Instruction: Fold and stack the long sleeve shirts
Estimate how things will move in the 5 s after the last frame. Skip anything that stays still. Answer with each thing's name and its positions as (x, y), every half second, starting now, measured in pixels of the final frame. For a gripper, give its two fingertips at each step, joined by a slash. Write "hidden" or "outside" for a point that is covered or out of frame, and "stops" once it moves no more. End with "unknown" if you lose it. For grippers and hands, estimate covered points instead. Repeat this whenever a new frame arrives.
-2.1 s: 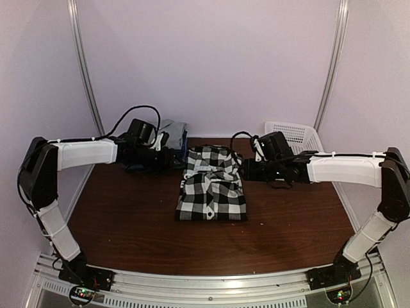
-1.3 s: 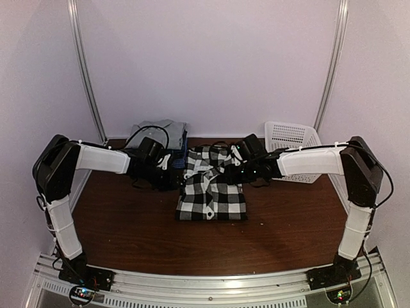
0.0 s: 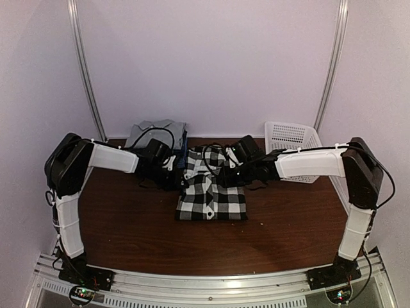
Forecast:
robot's left gripper: (183, 188)/(189, 187) (187, 185)/(187, 185) (185, 183)/(185, 183) (184, 180)/(184, 179) (184, 179)/(185, 179) (184, 179)/(185, 179) (185, 179)/(185, 179) (185, 178)/(185, 178) (185, 184)/(185, 184) (179, 181)/(186, 180) (170, 187)/(177, 185)
robot's right gripper: (218, 181)/(225, 180) (212, 183)/(220, 183) (211, 182)/(222, 183) (221, 169)/(229, 170) (228, 184)/(234, 184) (216, 172)/(226, 173) (203, 183)/(212, 186) (205, 175)/(209, 177) (209, 179)/(212, 181) (212, 165)/(218, 167) (204, 194)/(209, 195)

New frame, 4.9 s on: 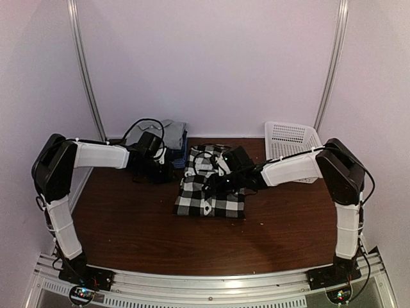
black and white plaid shirt: (211, 183) (211, 183) (212, 182) (212, 182) (212, 183) (208, 191) (204, 202) (203, 207) (203, 208) (202, 210) (201, 219)
robot's left gripper: (171, 181)/(179, 180) (168, 210)/(176, 208) (171, 214)/(177, 211) (175, 213)/(179, 212) (178, 215)/(178, 215) (171, 220)/(171, 220) (162, 239)/(162, 239) (164, 247)/(164, 247) (164, 247)/(164, 247) (161, 250)/(161, 250) (158, 263)/(158, 263)
robot's right gripper: (203, 189)/(208, 189) (205, 194)/(210, 194) (229, 199)/(235, 200) (241, 210)/(246, 211) (236, 203)/(240, 203) (237, 220)/(241, 220) (239, 238)/(245, 238) (235, 254)/(241, 254) (233, 252)/(238, 252) (234, 256)/(234, 256) (237, 271)/(237, 271)

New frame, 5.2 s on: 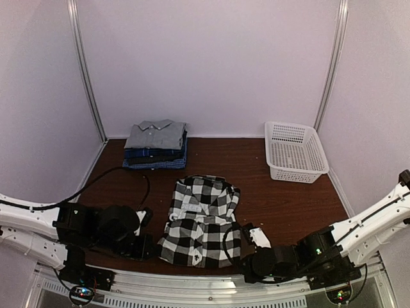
black and white plaid shirt: (201, 223) (203, 198) (204, 198) (199, 214) (200, 210) stops
robot's left gripper: (159, 252)/(159, 252) (168, 176)/(168, 176) (178, 184)/(178, 184) (166, 189)/(166, 189) (157, 177)/(166, 174) (181, 182)/(188, 181) (187, 190)/(193, 189) (180, 188)/(185, 187) (166, 183)/(171, 183) (160, 178)/(167, 177) (156, 201)/(165, 198)
robot's right gripper: (237, 266)/(237, 266) (238, 178)/(238, 178) (232, 183)/(232, 183) (234, 190)/(234, 190) (228, 175)/(239, 175) (210, 182)/(216, 181) (208, 191)/(213, 191) (215, 185)/(219, 185) (225, 185)/(230, 185) (229, 176)/(235, 176) (223, 203)/(229, 202)

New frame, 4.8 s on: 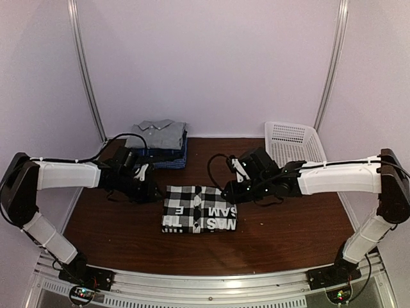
black and white plaid shirt: (199, 210) (199, 210) (199, 210) (199, 210) (197, 211) (190, 213) (182, 208) (173, 196) (164, 190) (173, 193) (190, 204)
robot's left gripper: (157, 200)/(165, 197) (155, 213)/(165, 210) (160, 218)/(169, 215) (166, 216)/(172, 214) (167, 217)/(167, 216) (158, 218)/(159, 218) (153, 204)/(153, 204) (161, 172)/(161, 172) (176, 171)/(176, 171) (186, 173)/(187, 173) (239, 203)/(251, 204)
robot's right gripper: (222, 195)/(228, 194) (223, 206)/(229, 206) (225, 211)/(230, 211) (230, 222)/(235, 221) (231, 217)/(238, 217) (225, 211)/(235, 210) (212, 217)/(217, 217) (186, 212)/(190, 212) (169, 212)/(174, 214) (189, 197)/(198, 200) (246, 179)/(262, 186)

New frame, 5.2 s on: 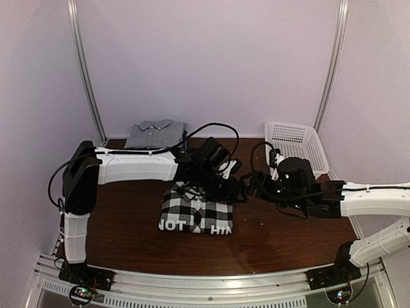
black and white plaid shirt: (197, 208) (197, 208) (197, 208) (197, 208) (197, 208) (202, 211) (220, 233) (232, 233) (238, 234) stops
robot's left gripper: (232, 200)/(245, 200) (161, 188)/(172, 185) (154, 201)/(164, 197) (156, 210)/(165, 206) (165, 214)/(170, 212) (176, 210)/(177, 210) (187, 237)/(188, 237) (202, 242)/(202, 242) (202, 241)/(211, 241) (176, 211)/(191, 208) (141, 181)/(152, 171)
robot's right gripper: (241, 179)/(258, 186) (233, 199)/(251, 201) (225, 203)/(238, 204) (223, 210)/(235, 211) (219, 209)/(228, 209) (227, 209)/(228, 209) (250, 230)/(250, 230) (262, 231)/(262, 231) (266, 230)/(276, 229) (261, 210)/(285, 210) (262, 190)/(287, 192)

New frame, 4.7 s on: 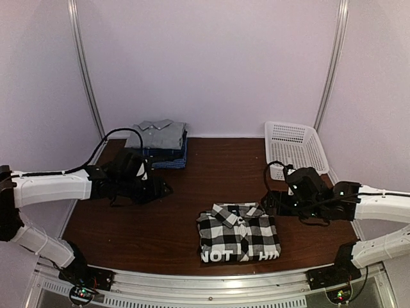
stack of folded gray and blue shirts: (157, 144) (157, 144) (157, 144) (157, 144) (158, 144) (158, 153) (164, 178) (166, 192) (169, 191) stops
robot's left gripper: (158, 197)/(173, 191) (142, 180)/(152, 170) (151, 176)/(157, 167) (149, 171)/(153, 163) (152, 167)/(152, 167) (152, 177)/(152, 177) (155, 207)/(155, 207) (153, 223)/(153, 223) (161, 224)/(161, 224) (152, 227)/(159, 221) (172, 223)/(185, 219)
robot's right gripper: (262, 201)/(286, 203) (262, 187)/(286, 189) (265, 175)/(288, 178) (268, 174)/(291, 177) (270, 176)/(292, 179) (265, 179)/(287, 181) (252, 187)/(274, 187) (245, 189)/(267, 189) (245, 189)/(266, 189) (248, 189)/(272, 190) (261, 201)/(281, 202)

